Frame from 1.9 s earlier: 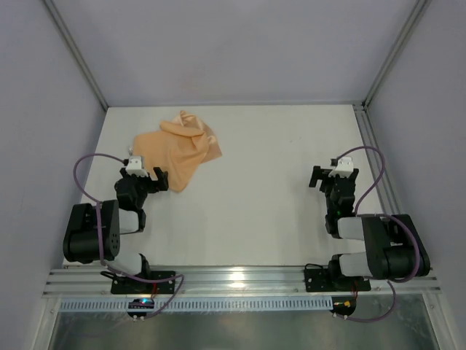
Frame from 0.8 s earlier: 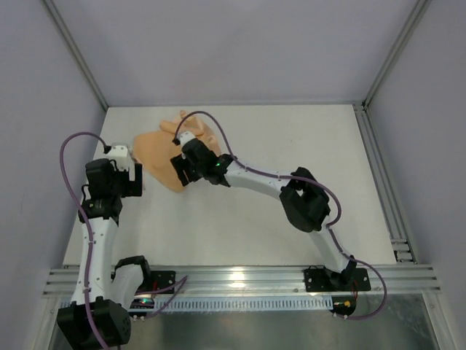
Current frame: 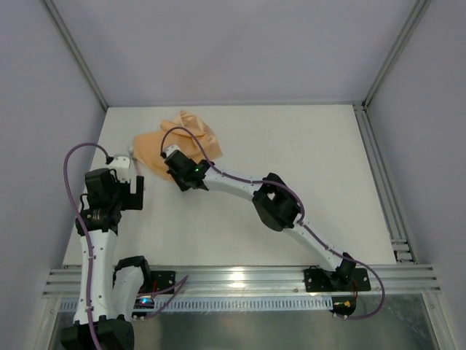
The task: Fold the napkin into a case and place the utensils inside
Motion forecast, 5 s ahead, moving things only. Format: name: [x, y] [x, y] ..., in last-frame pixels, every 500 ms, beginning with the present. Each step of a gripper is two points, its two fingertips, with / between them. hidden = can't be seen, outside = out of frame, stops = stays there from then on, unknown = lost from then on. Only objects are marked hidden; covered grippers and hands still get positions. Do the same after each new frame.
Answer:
orange cloth napkin: [178, 148] [195, 180] [234, 217] [220, 131] [237, 138] [246, 156] [250, 163] [250, 160] [247, 148] [241, 166] [236, 134]
robot's left gripper: [109, 194]/[138, 196] [124, 192]/[151, 201] [148, 192]/[167, 207] [151, 164]/[170, 179] [161, 162]/[179, 175] [204, 195]/[210, 212] [220, 192]/[230, 211] [214, 190]/[218, 194] [191, 152]/[191, 152] [167, 153]/[167, 153] [173, 87]/[173, 87]
robot's right gripper: [183, 185]/[183, 185] [191, 174]/[191, 174] [227, 147]/[227, 147] [227, 66]/[227, 66] [240, 96]/[240, 96] [272, 155]/[272, 155] [281, 150]/[281, 150] [282, 148]/[282, 148] [297, 115]/[297, 115] [302, 128]/[302, 128] [284, 60]/[284, 60]

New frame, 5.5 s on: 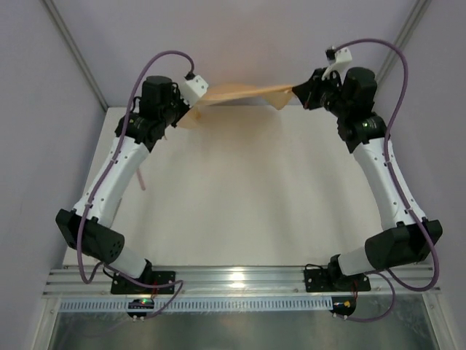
orange cloth napkin: [231, 98] [226, 155] [233, 167] [236, 175] [237, 182] stops
robot's left gripper: [176, 106]/[176, 106] [185, 189]/[185, 190] [186, 214]/[186, 215] [179, 209]/[184, 223] [173, 148]/[184, 153] [178, 143]/[184, 145] [176, 149]/[182, 150] [165, 138]/[181, 147] [154, 229]/[158, 243] [163, 229]/[168, 246] [163, 229]/[166, 246]
robot's right gripper: [295, 88]/[295, 88] [286, 184]/[286, 184] [296, 203]/[296, 203] [298, 208]/[298, 208] [293, 196]/[316, 202] [293, 145]/[293, 145] [288, 150]/[288, 150] [301, 135]/[313, 139] [302, 189]/[314, 192] [302, 212]/[314, 216] [302, 231]/[310, 235]

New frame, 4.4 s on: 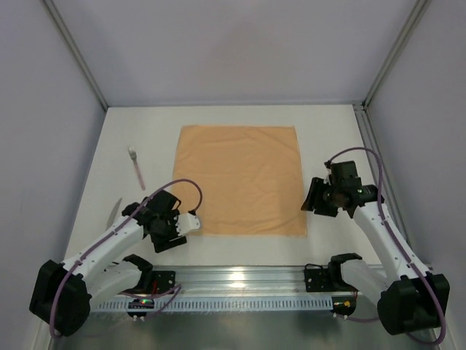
orange cloth napkin: [237, 182] [237, 182] [237, 181] [237, 181] [237, 180] [237, 173] [237, 162] [238, 156] [238, 153] stops
robot's left gripper: [163, 231]/[167, 248] [162, 228]/[166, 245] [166, 226]/[168, 241] [171, 232]/[171, 232] [175, 227]/[175, 227] [172, 201]/[172, 201] [180, 160]/[180, 160] [180, 144]/[180, 144] [181, 136]/[181, 136] [183, 131]/[183, 131] [177, 137]/[189, 141]
robot's right gripper: [302, 208]/[314, 212] [302, 231]/[311, 235] [305, 234]/[308, 235] [304, 228]/[304, 228] [303, 212]/[303, 212] [301, 192]/[301, 192] [298, 155]/[298, 155] [294, 143]/[294, 143] [293, 132]/[293, 132] [294, 131]/[294, 131] [292, 125]/[297, 133]

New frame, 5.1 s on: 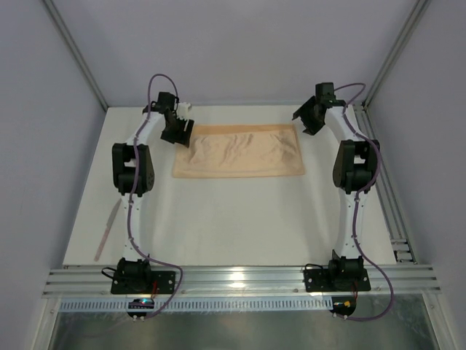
orange cloth napkin: [239, 151] [239, 154] [238, 160] [236, 192] [232, 200] stops
robot's left gripper: [175, 143]/[189, 147] [170, 170]/[184, 171] [179, 178]/[179, 178] [168, 213]/[169, 213] [156, 185]/[164, 186] [162, 179]/[171, 181] [165, 182]/[171, 183] [169, 183]/[173, 183] stops
robot's right gripper: [294, 121]/[304, 132] [296, 160]/[308, 168] [298, 173]/[298, 173] [302, 212]/[303, 213] [297, 181]/[302, 183] [290, 174]/[296, 175] [288, 176]/[292, 177] [289, 177]/[289, 177] [290, 172]/[290, 172] stops

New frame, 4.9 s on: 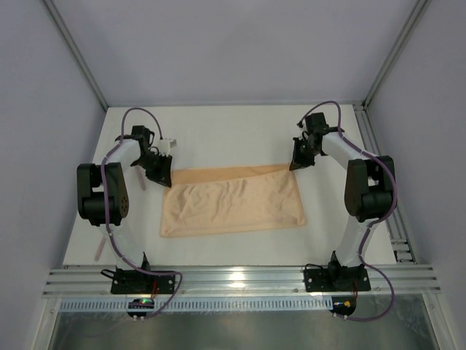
orange cloth napkin: [232, 201] [232, 201] [232, 201] [232, 201] [233, 197] [234, 195] [235, 194] stops
robot's left gripper: [169, 186]/[171, 186] [166, 182]/[169, 183] [165, 183]/[170, 185] [167, 186]/[167, 187] [168, 180]/[168, 180] [171, 165]/[171, 165] [175, 170]/[175, 170] [174, 169]/[174, 169] [172, 168]/[172, 168] [171, 171]/[172, 171] [165, 161]/[169, 162]
robot's right gripper: [290, 169]/[290, 169] [290, 170]/[290, 170] [290, 170]/[290, 170] [290, 170]/[290, 170] [295, 165]/[295, 165] [296, 163]/[296, 163] [297, 166]/[297, 166] [295, 155]/[295, 155] [292, 157]/[292, 157] [289, 156]/[295, 157] [294, 151]/[298, 152]

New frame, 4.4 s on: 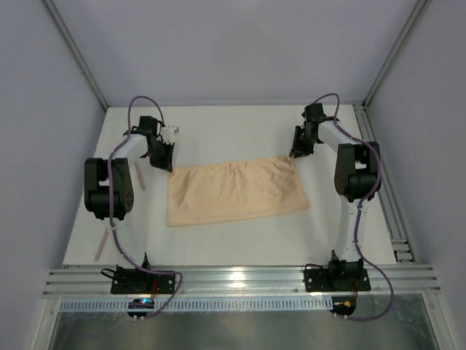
robot's left gripper: [171, 171]/[172, 171] [164, 164]/[170, 166] [180, 214]/[181, 215] [173, 224]/[174, 224] [176, 211]/[178, 213] [169, 230]/[171, 232] [168, 230]/[170, 232] [167, 230]/[169, 232] [168, 211]/[173, 218] [160, 192]/[168, 194] [161, 196]/[167, 197]
robot's right gripper: [290, 156]/[294, 158] [293, 148]/[301, 150] [286, 210]/[286, 210] [291, 209]/[291, 209] [300, 198]/[300, 198] [267, 205]/[267, 205] [284, 211]/[284, 211] [300, 216]/[300, 216] [309, 191]/[315, 195] [292, 195]/[301, 199] [292, 196]/[297, 199]

